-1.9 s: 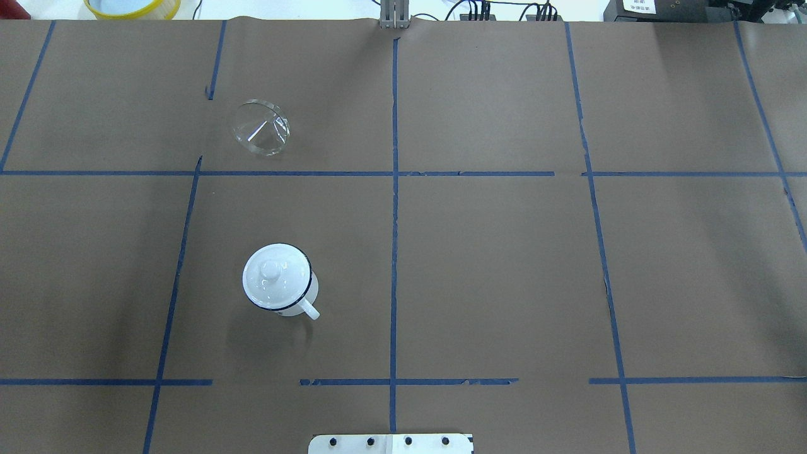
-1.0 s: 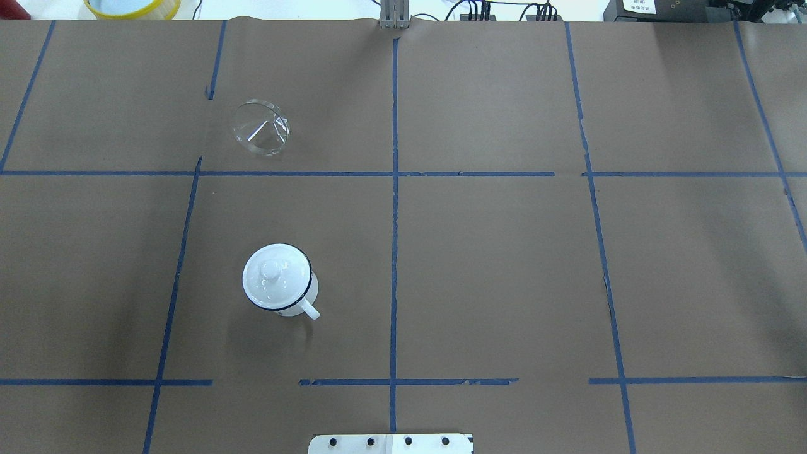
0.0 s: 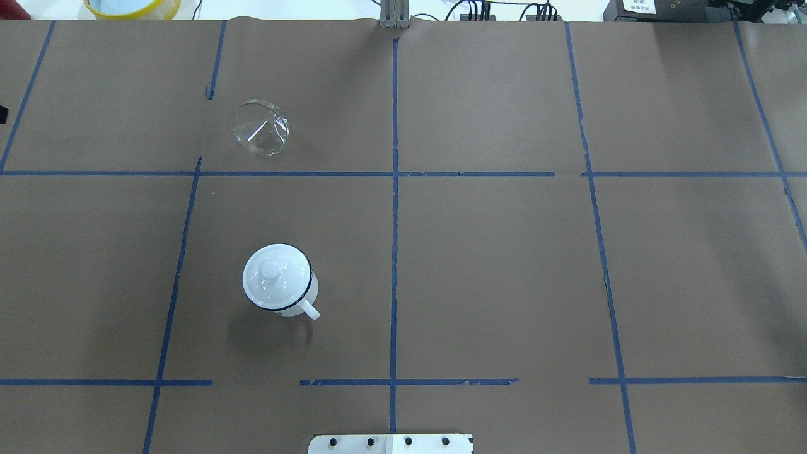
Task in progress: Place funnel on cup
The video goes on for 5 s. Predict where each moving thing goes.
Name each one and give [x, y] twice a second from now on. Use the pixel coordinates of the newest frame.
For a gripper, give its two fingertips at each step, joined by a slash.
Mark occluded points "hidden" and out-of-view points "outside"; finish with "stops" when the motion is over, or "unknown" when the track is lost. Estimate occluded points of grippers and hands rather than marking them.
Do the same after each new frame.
white round lid: [276, 276] [276, 276] [276, 276] [276, 276] [276, 276] [276, 276] [274, 275] [270, 272] [263, 267] [209, 240] [192, 243]
robot's left gripper: outside/[0, 118] [96, 159]/[156, 154] [181, 205]/[239, 201] [219, 243]/[275, 240] [231, 260]/[287, 256] [238, 266]/[289, 261] [246, 268]/[292, 263] [258, 269]/[283, 266] [248, 258]/[269, 255] [191, 226]/[213, 225] [173, 237]/[192, 236]

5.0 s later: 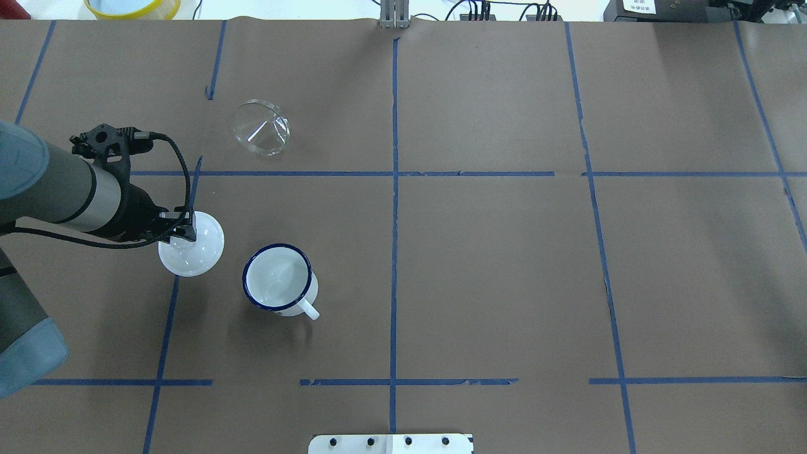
white round lid: [192, 243] [196, 255] [204, 264] stops
clear glass funnel: [261, 129] [261, 129] [261, 129] [261, 129] [261, 129] [261, 129] [261, 129] [261, 129] [261, 129] [250, 115] [236, 97]
robot's left gripper: [173, 237]/[192, 236] [176, 248]/[195, 247] [188, 258]/[207, 257] [175, 252]/[222, 249] [152, 183]/[203, 169] [194, 124]/[233, 88] [239, 131]/[266, 92] [253, 140]/[281, 104] [256, 132]/[282, 98] [259, 120]/[277, 96] [261, 77]/[263, 76]

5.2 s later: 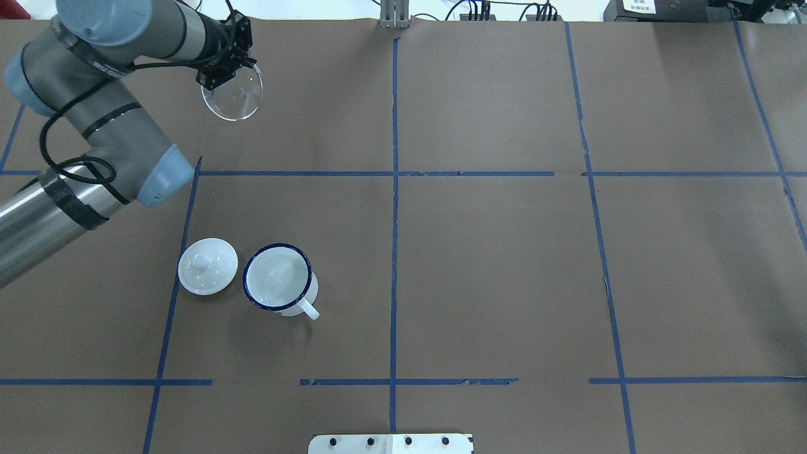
clear glass funnel: [232, 91] [191, 96] [189, 150] [223, 222] [250, 259] [266, 271] [274, 274] stops
robot's left gripper: [250, 65]/[251, 63] [212, 60]/[213, 58] [214, 121]/[216, 120] [262, 206]/[265, 205] [286, 245]/[288, 244] [302, 260]/[304, 259] [302, 258]/[310, 255] [282, 252]/[326, 238] [235, 182]/[293, 165] [104, 99]/[168, 89] outside

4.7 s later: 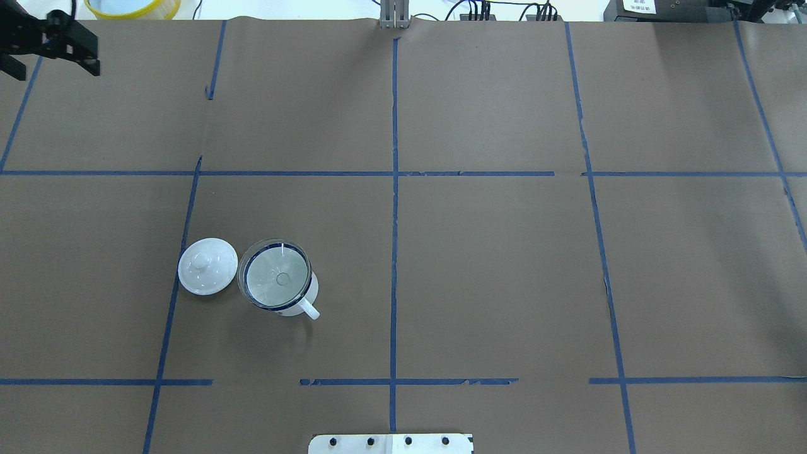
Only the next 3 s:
robot's left gripper: [25, 74]/[93, 71] outside outside outside outside stops

